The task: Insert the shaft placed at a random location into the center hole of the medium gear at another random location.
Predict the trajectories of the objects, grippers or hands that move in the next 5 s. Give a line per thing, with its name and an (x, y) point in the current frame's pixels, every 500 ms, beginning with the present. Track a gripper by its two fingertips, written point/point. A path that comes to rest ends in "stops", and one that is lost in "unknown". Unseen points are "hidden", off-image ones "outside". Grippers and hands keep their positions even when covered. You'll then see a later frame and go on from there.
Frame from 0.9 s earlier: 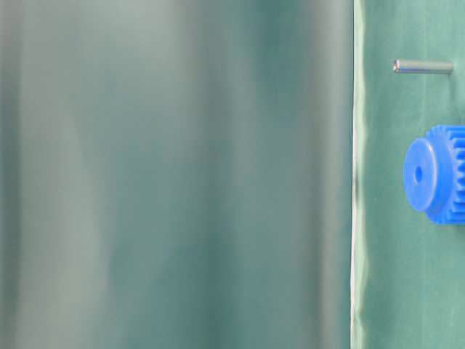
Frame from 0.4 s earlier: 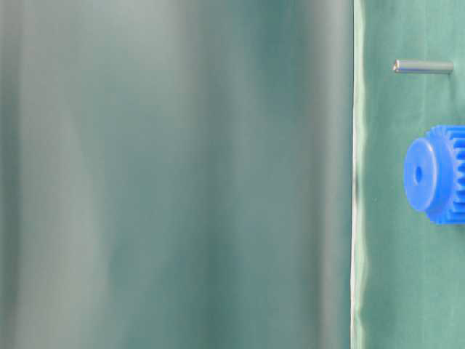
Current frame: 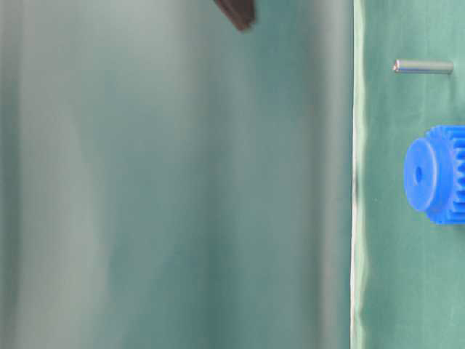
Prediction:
metal shaft: (424, 67) (424, 67) (424, 67) (424, 67) (403, 70) (330, 72) (332, 81) (343, 138) (352, 177) (372, 179) (408, 176)
black robot gripper: (248, 25)/(243, 29) (372, 68)/(349, 67) (410, 78)/(385, 74) (408, 76)/(399, 75) (386, 79)/(378, 78) (313, 82)/(309, 80) (315, 90)/(310, 88) (325, 148)/(320, 146) (332, 187)/(327, 185) (351, 190)/(346, 187) (388, 189)/(381, 186)

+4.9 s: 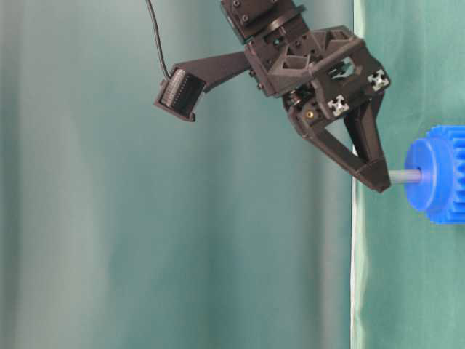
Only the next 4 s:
metal shaft: (404, 177) (434, 175) stops
black robot gripper: (384, 189)/(377, 186) (414, 188)/(406, 185) (415, 189)/(407, 185) (400, 191)/(390, 185) (376, 193)/(362, 185) (353, 195)/(334, 185) (339, 174)/(319, 166) (315, 114)/(306, 105) (280, 40)/(287, 25)

